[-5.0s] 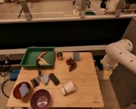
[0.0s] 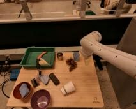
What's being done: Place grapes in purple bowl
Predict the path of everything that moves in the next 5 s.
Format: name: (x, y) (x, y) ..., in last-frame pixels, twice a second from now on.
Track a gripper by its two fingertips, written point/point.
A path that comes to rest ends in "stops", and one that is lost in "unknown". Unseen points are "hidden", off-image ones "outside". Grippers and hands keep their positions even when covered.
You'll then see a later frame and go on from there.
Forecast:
robot gripper: (86, 65)/(87, 62) (85, 65)/(85, 62) (83, 65)/(82, 62) (82, 64)/(79, 61) (80, 64)/(77, 61) (78, 64)/(74, 61) (77, 63)/(72, 60) (75, 63)/(69, 60) (73, 62)/(67, 59) (72, 62)/(64, 59) (70, 62)/(62, 59)

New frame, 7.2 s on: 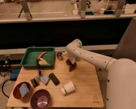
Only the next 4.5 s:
bunch of dark red grapes: (72, 65) (71, 64) (71, 64) (71, 63) (71, 63) (71, 62) (70, 62) (68, 64) stops
robot gripper: (73, 63)/(66, 59) (73, 63)/(67, 60) (72, 63)/(67, 60) (72, 62)/(68, 60) (72, 62)/(68, 60) (71, 62)/(69, 60) (71, 61)/(69, 60) (72, 60)/(67, 58) (71, 60)/(65, 58) (69, 61)/(64, 60)

